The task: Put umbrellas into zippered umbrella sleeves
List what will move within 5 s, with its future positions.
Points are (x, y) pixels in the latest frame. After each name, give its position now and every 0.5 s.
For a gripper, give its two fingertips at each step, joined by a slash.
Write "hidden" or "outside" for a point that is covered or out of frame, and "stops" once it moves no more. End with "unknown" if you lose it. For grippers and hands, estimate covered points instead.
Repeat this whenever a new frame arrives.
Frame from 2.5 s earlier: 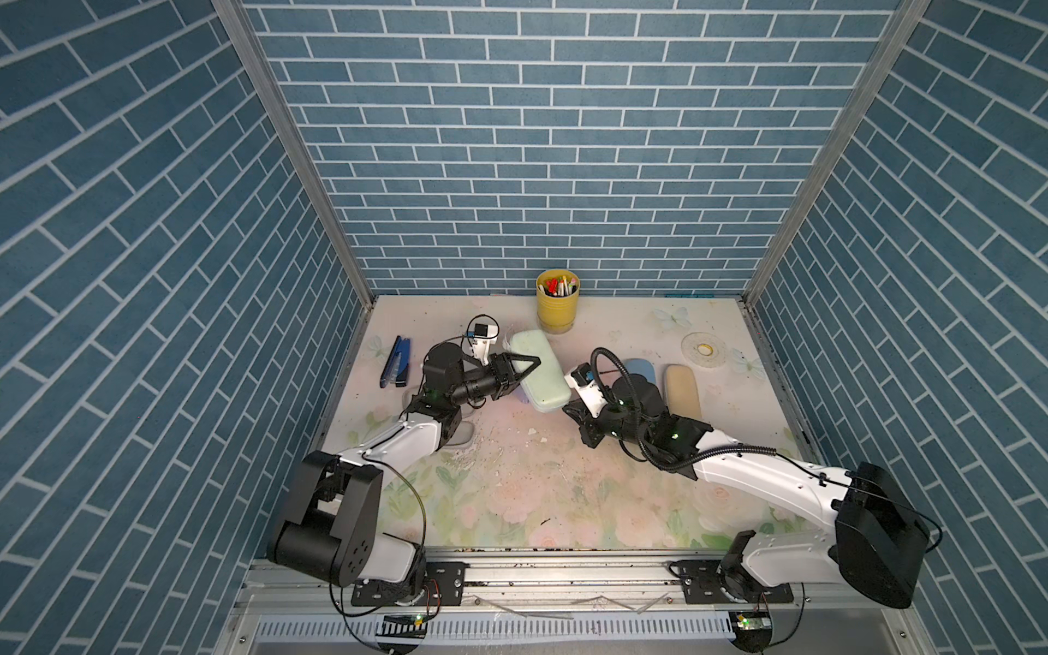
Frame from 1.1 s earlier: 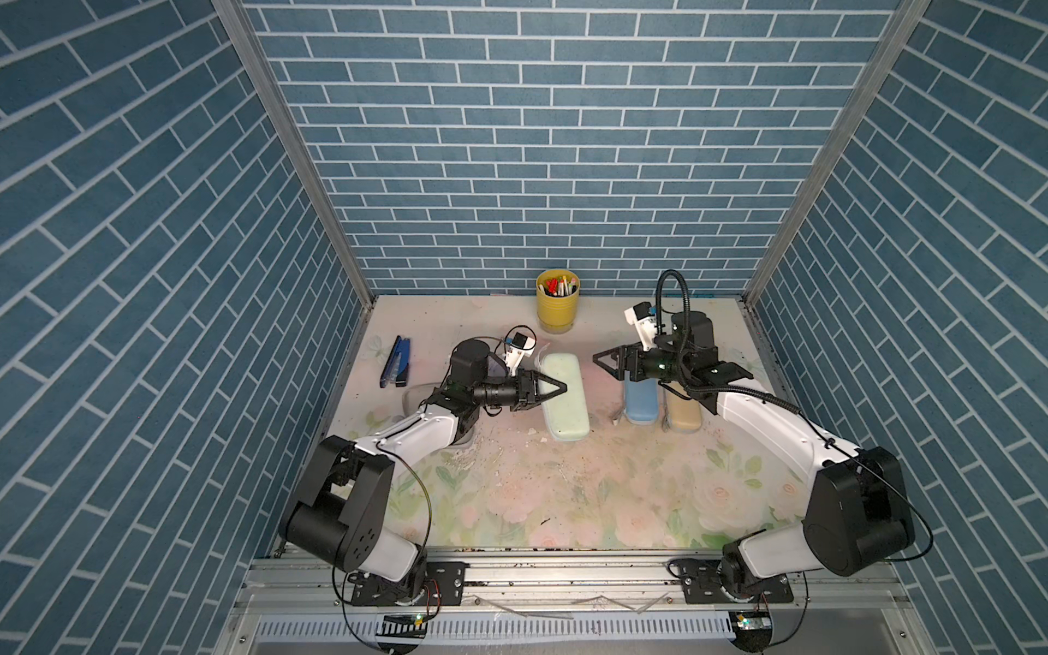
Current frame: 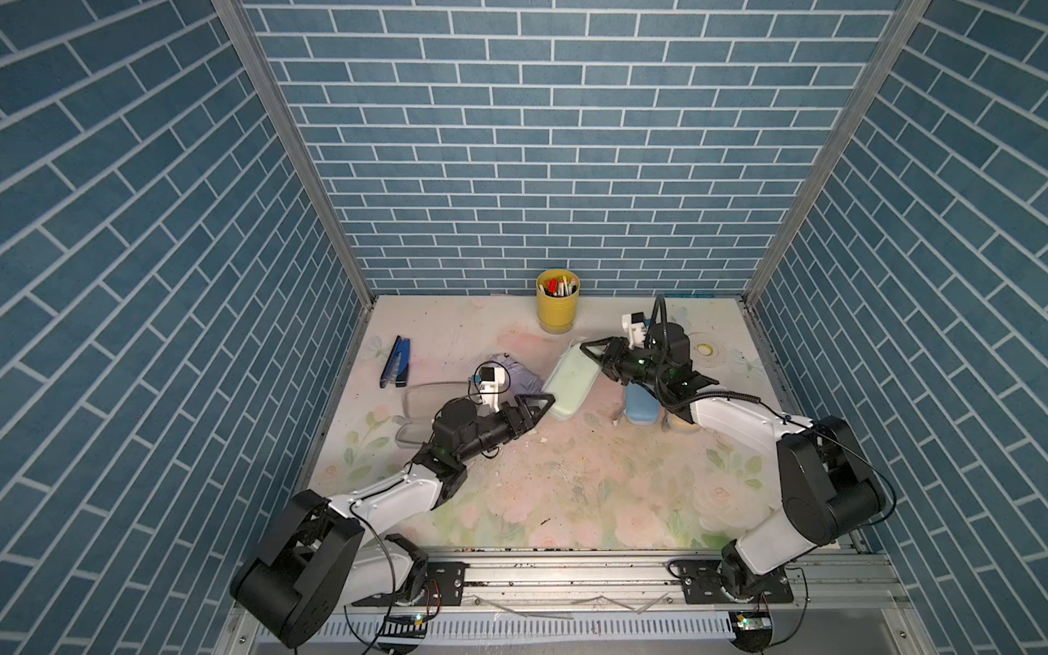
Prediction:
mint green zippered sleeve: (571, 380) (558, 388) (540, 382) (542, 383) (543, 384) (545, 384) (555, 391) (561, 401) (552, 415) (579, 412) (578, 416)
robot's left gripper: (540, 408)/(553, 398) (549, 394)/(553, 387) (529, 387)/(530, 380) (532, 390)/(535, 384) (532, 390)/(535, 384) (531, 388)/(535, 382) (536, 392)/(541, 389) (552, 399)/(558, 399) (532, 422)/(540, 416) (575, 426)/(594, 414) (546, 453)/(567, 438)
robot's right gripper: (581, 346)/(586, 354) (576, 360)/(582, 369) (587, 387)/(601, 383) (569, 399)/(582, 389) (573, 392)/(577, 389) (580, 387)/(581, 387) (590, 381)/(590, 381) (598, 379)/(598, 379) (625, 370)/(639, 366) (605, 401)/(624, 412) (583, 406)/(601, 417)

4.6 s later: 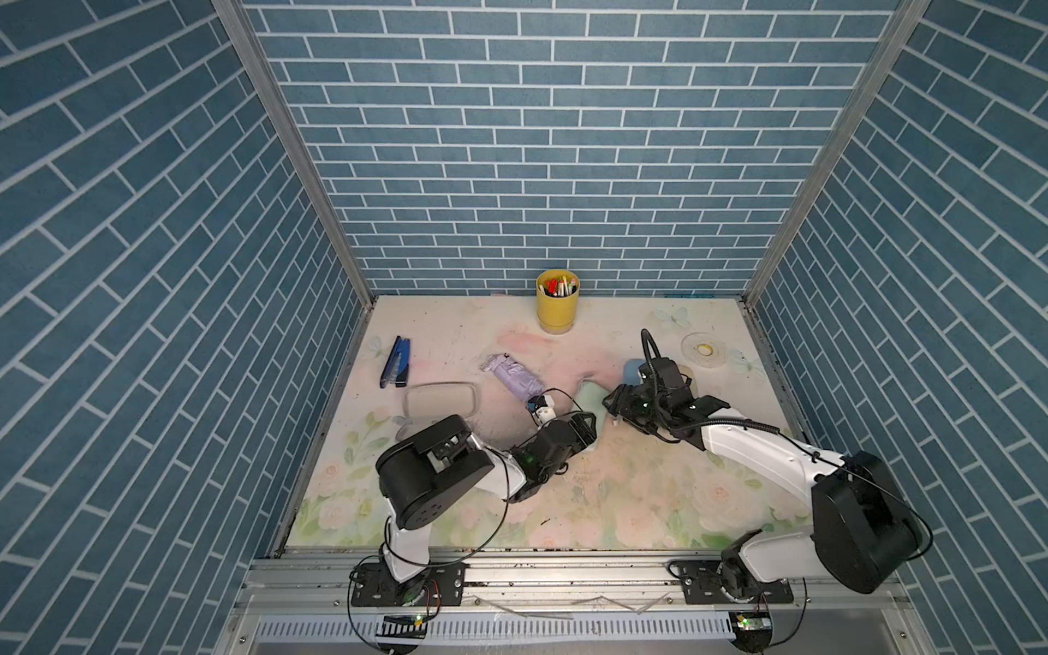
mint green zippered sleeve: (586, 411) (578, 415) (577, 409) (576, 409) (583, 404) (605, 393) stops
purple zippered sleeve with grey lining: (439, 416) (439, 416) (439, 416) (439, 416) (439, 416) (474, 421) (484, 422) (494, 433) (509, 450) (518, 463) (504, 463)
robot's left gripper: (573, 430)/(593, 417) (538, 454)/(559, 439) (446, 426)/(480, 406) (442, 434)/(474, 419) (458, 446)/(484, 433) (500, 432)/(530, 421) (424, 450)/(455, 432) (428, 449)/(458, 432) (453, 433)/(489, 424) (491, 447)/(506, 445) (485, 453)/(488, 452)
robot's right gripper: (604, 402)/(623, 413) (580, 409)/(596, 417) (612, 392)/(622, 394) (567, 410)/(604, 411) (570, 410)/(598, 411) (596, 389)/(631, 387) (519, 434)/(542, 432) (519, 444)/(521, 444) (550, 446)/(550, 446) (552, 434)/(553, 434) (533, 375)/(553, 360)

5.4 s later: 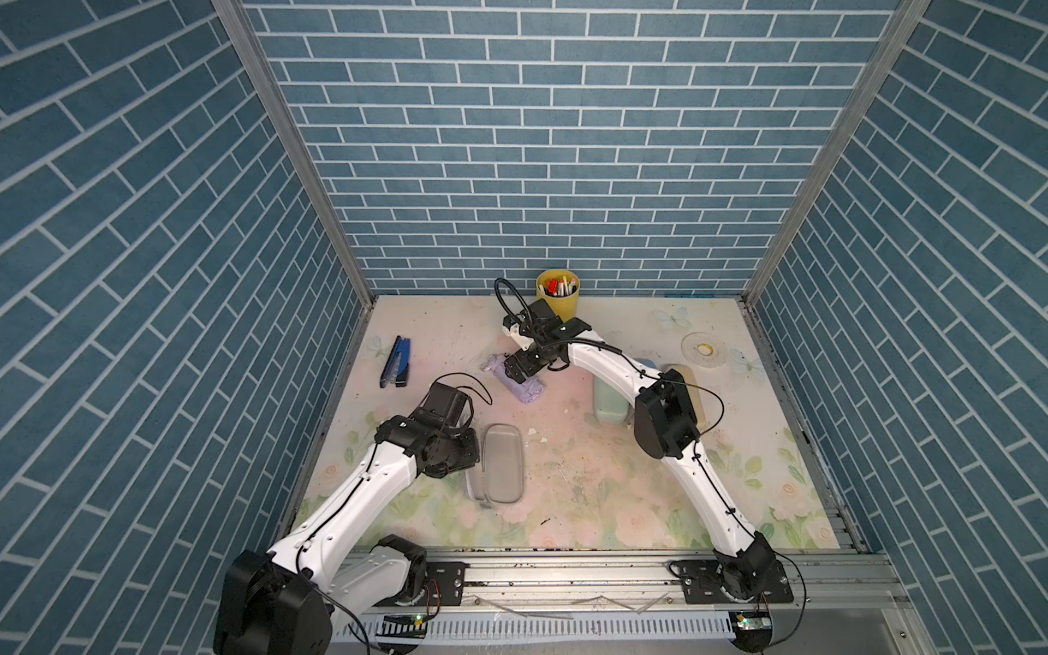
purple zippered sleeve with grey lining: (493, 463) (499, 454) (524, 448) (550, 434) (550, 434) (545, 439) (557, 434) (557, 431) (555, 432) (553, 431) (548, 427)
folded purple umbrella: (516, 377) (519, 377) (557, 391) (558, 429) (570, 432) (560, 440) (545, 440) (545, 438) (544, 436) (542, 433) (537, 428)
robot's left gripper: (466, 459)/(475, 457) (472, 451)/(480, 448) (499, 448)/(505, 445) (525, 436)/(530, 432) (514, 451)/(528, 440) (522, 455)/(523, 454) (536, 449)/(536, 448) (534, 447)/(536, 446) (524, 456)/(531, 452) (531, 463)/(536, 459) (534, 463)/(539, 460)
robot's right gripper: (506, 374)/(531, 355) (503, 378)/(520, 365) (552, 373)/(567, 371) (543, 417)/(557, 418) (558, 427)/(573, 427) (543, 434)/(558, 433) (532, 438)/(547, 437) (531, 432)/(545, 430) (530, 436)/(553, 433) (547, 450)/(557, 448) (547, 437)/(552, 437)

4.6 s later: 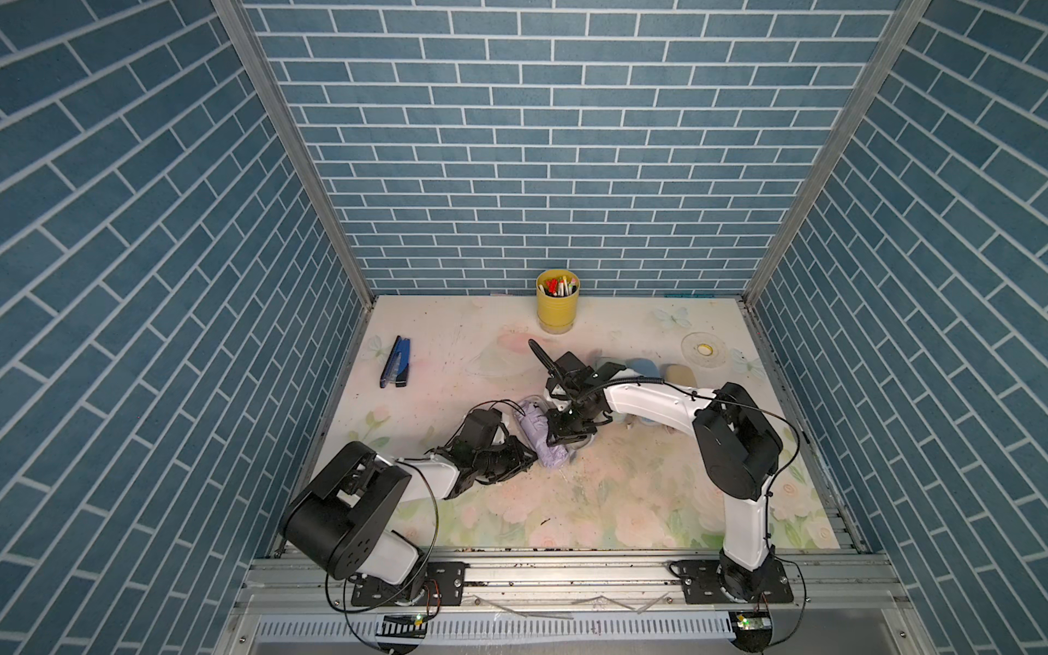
purple zippered sleeve with grey lining: (552, 431) (547, 426) (546, 423) (545, 420) (542, 421) (541, 422) (537, 424) (537, 422) (535, 422) (533, 418) (528, 397)
robot's left gripper: (533, 462)/(538, 458) (530, 461)/(537, 457) (508, 457)/(527, 444) (527, 436)/(534, 431) (514, 437)/(522, 429) (513, 441)/(522, 433) (500, 442)/(517, 428) (513, 437)/(529, 428) (518, 436)/(529, 429) (518, 431)/(529, 423) (495, 431)/(509, 411)
robot's right gripper: (548, 445)/(556, 444) (544, 438)/(554, 437) (569, 395)/(593, 398) (543, 415)/(562, 417) (535, 428)/(558, 426) (528, 415)/(551, 414) (518, 415)/(537, 417) (551, 402)/(572, 408) (537, 415)/(553, 421) (533, 414)/(537, 416) (533, 384)/(537, 388)

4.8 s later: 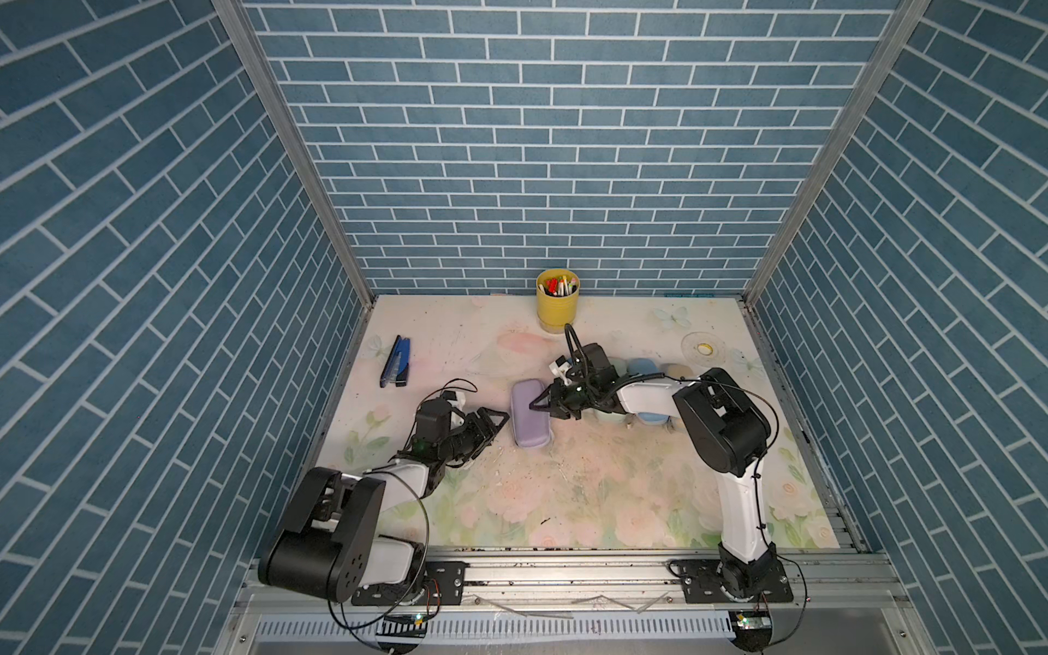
purple zippered sleeve with grey lining: (529, 413) (527, 373) (516, 382) (515, 382) (515, 383) (516, 384) (517, 386) (519, 388) (528, 391) (531, 389) (518, 376)
robot's left gripper: (495, 433)/(509, 417) (510, 416)/(523, 396) (523, 400)/(528, 390) (518, 398)/(519, 391) (519, 397)/(521, 390) (521, 404)/(523, 397) (519, 401)/(522, 394) (518, 404)/(522, 397) (522, 409)/(526, 403) (528, 411)/(532, 405) (483, 396)/(495, 377)
robot's right gripper: (531, 406)/(536, 409) (531, 367)/(534, 371) (521, 375)/(524, 380) (547, 372)/(556, 379) (533, 405)/(544, 398) (532, 404)/(537, 399) (534, 396)/(535, 396) (554, 366)/(555, 366) (564, 362)/(578, 361) (545, 374)/(549, 378) (542, 355)/(546, 362)

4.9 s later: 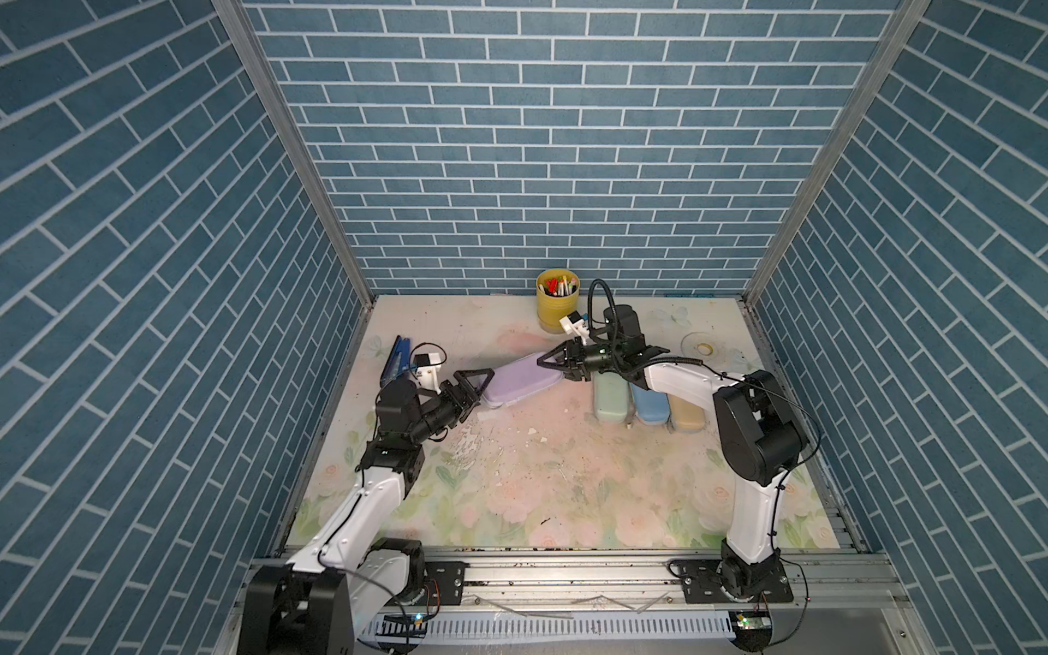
purple zippered sleeve with grey lining: (519, 378) (514, 367) (509, 367) (504, 367) (506, 369) (510, 369) (518, 366) (527, 370) (534, 377) (542, 385) (540, 365)
robot's left gripper: (484, 390)/(493, 373) (500, 401)/(512, 381) (510, 375)/(513, 367) (505, 373)/(507, 365) (509, 377)/(511, 369) (511, 375)/(513, 367) (520, 374)/(522, 366) (530, 383)/(532, 377) (543, 397)/(546, 393) (540, 391)/(545, 383) (521, 402)/(531, 387)
robot's right gripper: (539, 361)/(543, 367) (539, 361)/(543, 370) (531, 367)/(535, 377) (546, 399)/(559, 396) (536, 398)/(544, 394) (542, 395)/(543, 395) (555, 381)/(555, 381) (567, 377)/(581, 368) (533, 362)/(542, 364) (531, 362)/(532, 363) (549, 343)/(552, 348)

